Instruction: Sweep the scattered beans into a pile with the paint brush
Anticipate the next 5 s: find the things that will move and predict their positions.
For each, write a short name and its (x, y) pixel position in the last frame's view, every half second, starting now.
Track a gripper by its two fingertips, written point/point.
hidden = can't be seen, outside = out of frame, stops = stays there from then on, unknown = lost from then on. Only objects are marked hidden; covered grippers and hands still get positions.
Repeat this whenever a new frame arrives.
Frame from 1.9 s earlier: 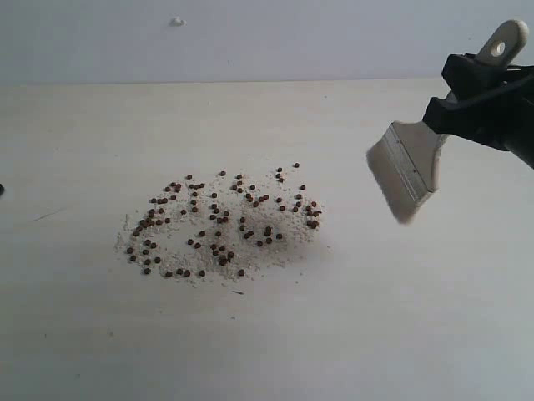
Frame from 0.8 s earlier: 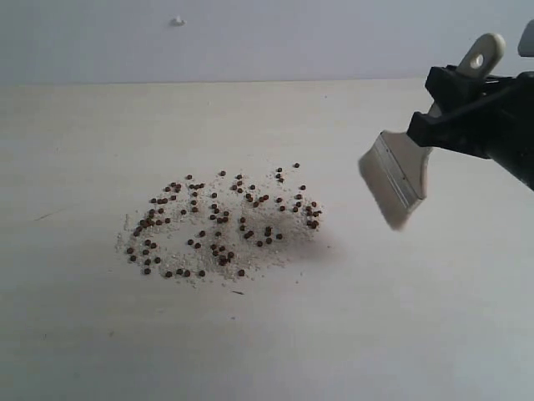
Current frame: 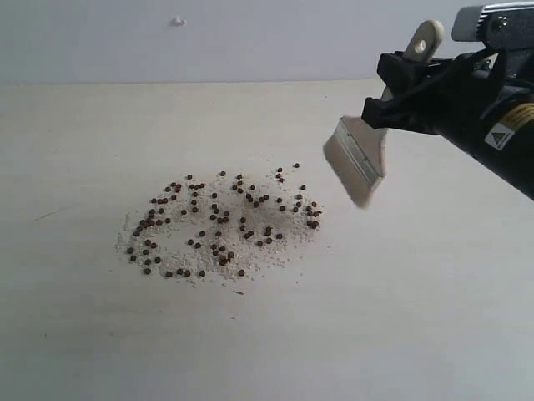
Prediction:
wooden paint brush: (375, 128) (373, 135) (370, 142) (375, 145) (376, 149) (336, 139) (230, 138) (142, 174) hidden hidden hidden
robot's right gripper: (380, 63)/(389, 62) (384, 84)/(392, 83) (380, 79)/(390, 78) (371, 79)/(381, 78) (370, 89)/(380, 87) (350, 78)/(360, 78) (238, 69)/(247, 72) (144, 111)/(154, 114) (167, 142)/(176, 144) (205, 135)/(215, 136) (231, 132)/(241, 132)

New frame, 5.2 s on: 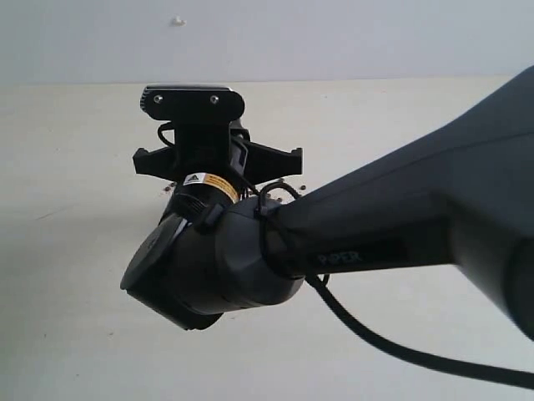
brown beans and white grains: (233, 222) (233, 222) (233, 222) (233, 222) (236, 223) (244, 226) stops
robot's right gripper: (227, 126)/(236, 126) (208, 107)/(219, 108) (199, 81)/(209, 85) (188, 89)/(196, 93) (217, 113)/(224, 118) (263, 116)/(270, 120) (278, 114)/(286, 118) (271, 99)/(279, 103) (242, 60)/(252, 63) (183, 78)/(194, 80) (162, 142)/(172, 144)

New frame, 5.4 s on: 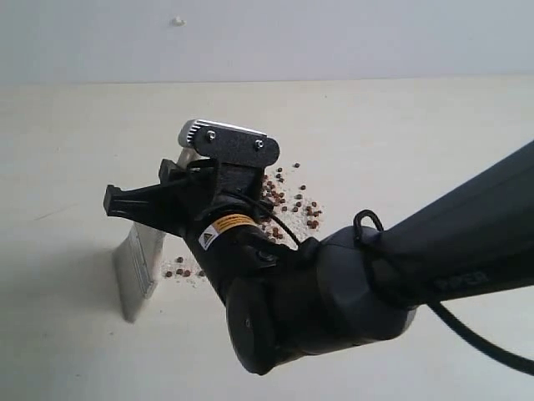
wooden paint brush: (152, 236) (192, 233) (227, 224) hidden (244, 196) (255, 163) (255, 186) (255, 209) (257, 211) (260, 182) (256, 175)
brown beans and white grains: (247, 226) (257, 224) (269, 223) (274, 222) (274, 222) (274, 222) (274, 222) (274, 222) (273, 219) (273, 212) (273, 212)
robot's right gripper: (164, 167)/(174, 168) (203, 159)/(213, 159) (226, 154)/(236, 153) (212, 134)/(222, 132) (200, 115)/(211, 110) (232, 100)/(240, 94) (242, 165)/(245, 159) (228, 178)/(230, 173) (224, 159)/(226, 155) (228, 138)/(230, 134) (225, 134)/(227, 130)

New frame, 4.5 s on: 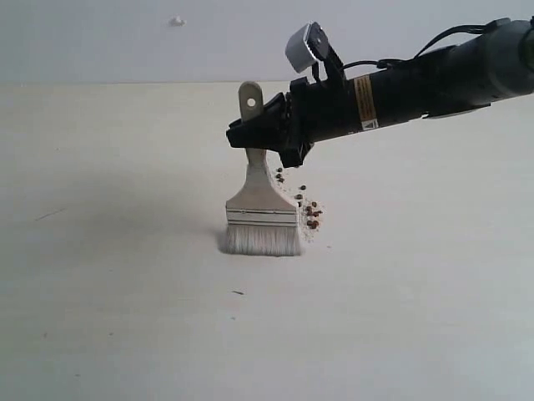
wooden paint brush: (260, 182) (256, 175) (260, 143) (312, 115) (369, 118) (348, 87) (309, 98) (297, 119) (292, 136) (291, 142) (287, 116)
brown beans and white grains: (273, 212) (273, 212) (273, 212) (273, 212) (273, 212) (273, 212) (273, 213) (273, 215) (273, 220) (276, 222) (277, 222)
robot's right gripper: (228, 138)/(230, 134) (225, 134)/(227, 130) (225, 94)/(228, 91) (309, 29)/(317, 27) (399, 44)/(408, 45) (311, 37)/(318, 34) (289, 60)/(293, 56) (276, 82)/(279, 78) (269, 99)/(271, 96) (269, 99)/(271, 96) (267, 74)/(269, 70)

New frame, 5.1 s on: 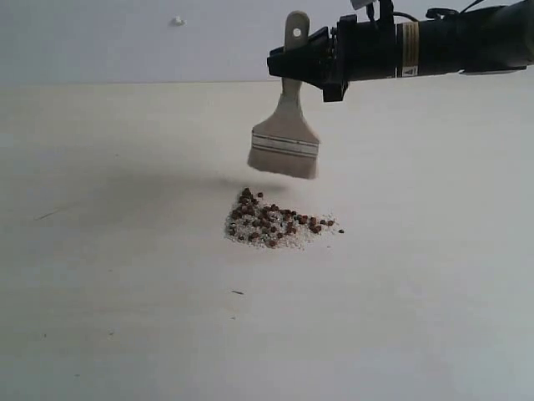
wooden paint brush: (286, 109) (276, 104) (265, 98) (256, 109) (251, 126) (253, 134) (255, 119) (282, 97) (370, 107) (418, 112) (456, 111)
robot's right gripper: (266, 64)/(268, 60) (242, 62)/(244, 57) (230, 65)/(232, 60) (230, 77)/(233, 71) (222, 98)/(223, 94) (222, 98)/(223, 94) (223, 92)/(224, 88) (241, 20)/(245, 19) (376, 37)/(384, 38) (444, 49)/(453, 51) (472, 66)/(482, 69)

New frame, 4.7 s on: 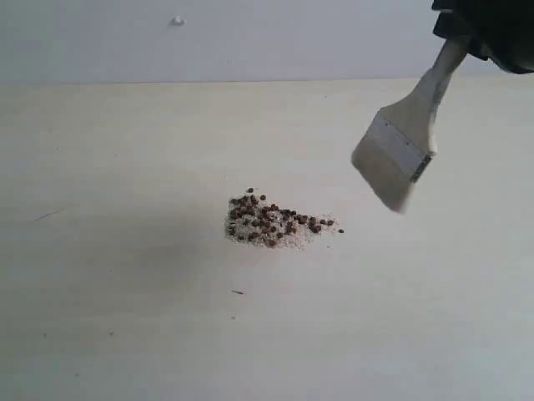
wooden paint brush: (418, 111) (481, 111) (518, 114) (517, 119) hidden hidden hidden (490, 163) (491, 171) (477, 215) (410, 201)
robot's right gripper: (435, 20)/(444, 24) outside (530, 17)/outside (491, 35)/(501, 26) outside (504, 122)/(514, 125) (498, 90)/(510, 87) (482, 80)/(494, 79) (496, 73)/(509, 73) (427, 137)/(438, 132) (384, 118)/(395, 115)

